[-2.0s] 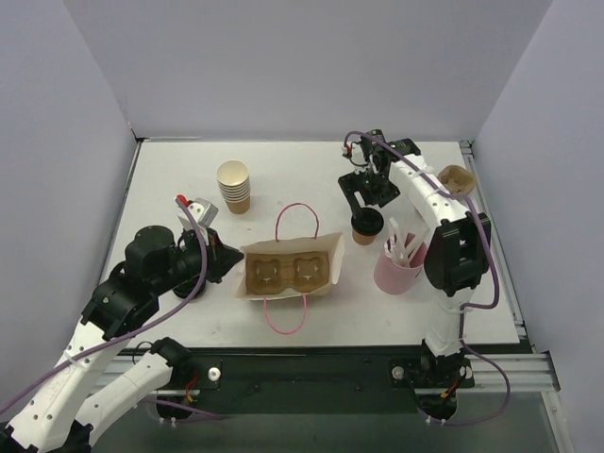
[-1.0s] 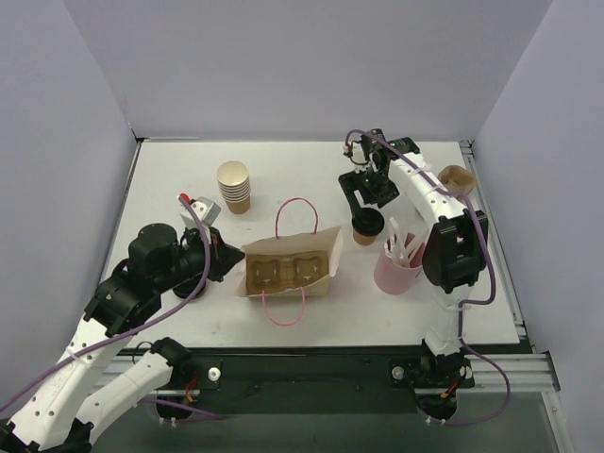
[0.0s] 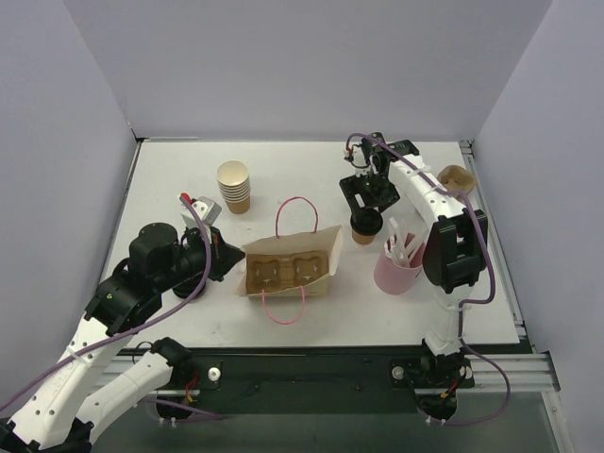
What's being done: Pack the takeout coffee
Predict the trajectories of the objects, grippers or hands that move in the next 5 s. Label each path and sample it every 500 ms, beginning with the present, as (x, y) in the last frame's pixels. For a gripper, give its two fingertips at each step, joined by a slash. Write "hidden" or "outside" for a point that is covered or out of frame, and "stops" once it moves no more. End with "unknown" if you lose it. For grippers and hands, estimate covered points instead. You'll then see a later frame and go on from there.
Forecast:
paper bag with pink handles: (290, 264) (290, 264) (290, 263) (290, 263) (290, 263) (290, 263) (290, 263) (289, 263) (290, 261) (290, 261) (281, 251)
brown coffee cup with black lid: (366, 227) (366, 227) (366, 228) (365, 228) (363, 228) (362, 228) (363, 225) (353, 191) (312, 193) (288, 243) hidden
robot's left gripper: (244, 252)/(244, 252) (244, 252)/(244, 252) (244, 252)/(244, 252) (244, 252)/(244, 252) (244, 251)/(244, 251) (243, 251)/(243, 251) (243, 251)/(243, 251) (243, 248)/(243, 248) (248, 234)/(248, 234) (252, 224)/(252, 224) (235, 228)/(249, 233)
robot's right gripper: (356, 220)/(377, 212) (356, 219)/(378, 210) (356, 220)/(377, 212) (355, 224)/(377, 216) (354, 225)/(375, 216) (351, 227)/(375, 217) (354, 225)/(374, 216) (350, 184)/(374, 173) (321, 211)/(341, 182) (302, 272)/(309, 238) (301, 283)/(307, 251)

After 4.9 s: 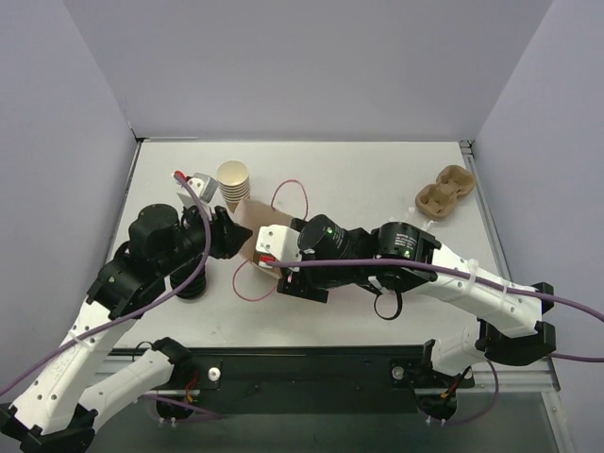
paper bag with pink handles: (282, 249) (278, 257) (277, 259) (277, 261) (293, 261) (296, 269) (297, 270) (293, 263) (301, 248) (292, 258) (291, 262)
robot's left gripper: (238, 225)/(252, 231) (220, 237)/(239, 241) (213, 235)/(234, 239) (236, 243)/(236, 243) (251, 250)/(251, 250) (254, 258)/(254, 258) (253, 268)/(253, 268) (253, 268)/(253, 268) (257, 239)/(257, 239) (250, 254)/(250, 254) (252, 270)/(252, 270)
robot's right gripper: (301, 283)/(306, 251) (302, 286)/(309, 255) (303, 286)/(311, 256) (305, 286)/(313, 256) (308, 273)/(314, 245) (310, 287)/(312, 259) (303, 279)/(304, 252) (289, 274)/(290, 248) (296, 258)/(301, 231) (302, 269)/(306, 243) (300, 271)/(301, 245)

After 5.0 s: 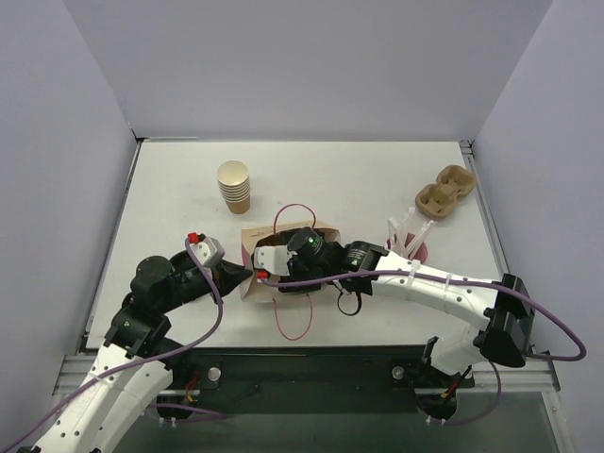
robot's right gripper: (300, 271)/(300, 245) (304, 263)/(300, 238) (312, 259)/(305, 235) (309, 258)/(302, 235) (315, 255)/(308, 232) (316, 255)/(310, 232) (313, 254)/(308, 231) (310, 254)/(307, 230) stops

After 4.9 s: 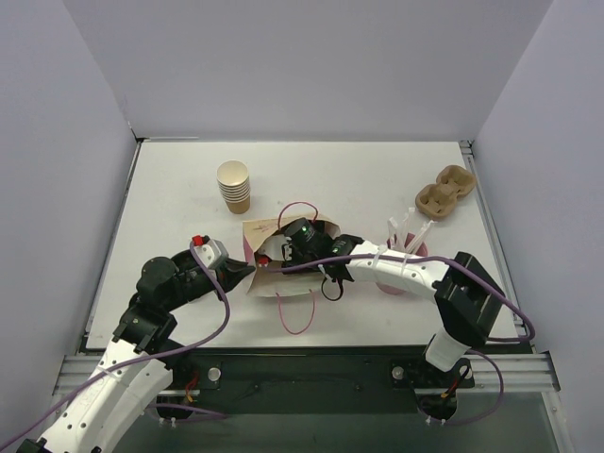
paper bag with pink handles: (291, 256) (289, 254) (290, 253) (291, 251) (292, 249) (292, 245) (291, 242) (290, 244) (289, 238) (287, 227) (287, 225)
robot's left gripper: (255, 266)/(255, 266) (254, 265)/(254, 265) (255, 265)/(255, 265) (255, 258)/(255, 258) (254, 252)/(254, 252) (255, 252)/(255, 252) (253, 248)/(253, 248) (252, 244)/(252, 244) (237, 224)/(252, 231) (220, 195)/(242, 203) (201, 215)/(233, 225)
robot's right gripper: (307, 252)/(307, 229) (305, 252)/(306, 226) (307, 254)/(308, 224) (314, 255)/(316, 225) (315, 254)/(319, 222) (312, 252)/(317, 222) (311, 250)/(316, 222) (304, 248)/(310, 223) (287, 228)/(303, 202) (343, 193)/(369, 182) (424, 214)/(436, 215)

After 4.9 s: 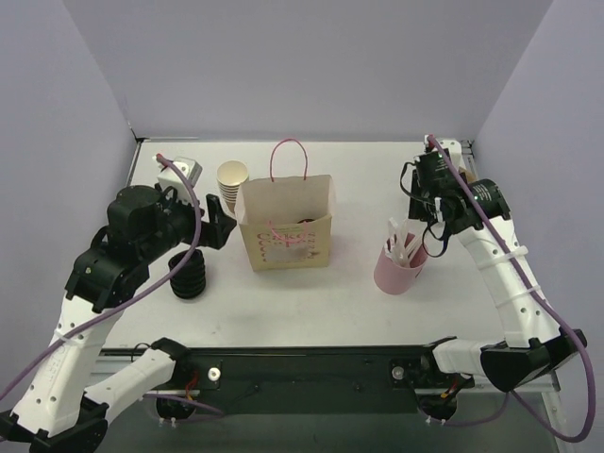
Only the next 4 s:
white wrapped straw: (398, 243) (398, 243) (398, 243) (407, 225) (424, 190) (416, 168) (368, 187) (321, 206) (300, 217)
robot's left gripper: (203, 211)/(235, 221) (199, 222)/(231, 231) (198, 226)/(230, 235) (199, 228)/(231, 236) (203, 229)/(234, 237) (200, 223)/(232, 231) (196, 222)/(229, 229) (196, 222)/(228, 229) (201, 212)/(233, 222)
robot's right gripper: (419, 211)/(432, 212) (433, 221)/(444, 223) (431, 221)/(437, 222) (436, 223)/(437, 223) (460, 196)/(460, 196) (434, 125)/(434, 125) (322, 138)/(322, 138) (272, 174)/(285, 167) (336, 190)/(376, 178)

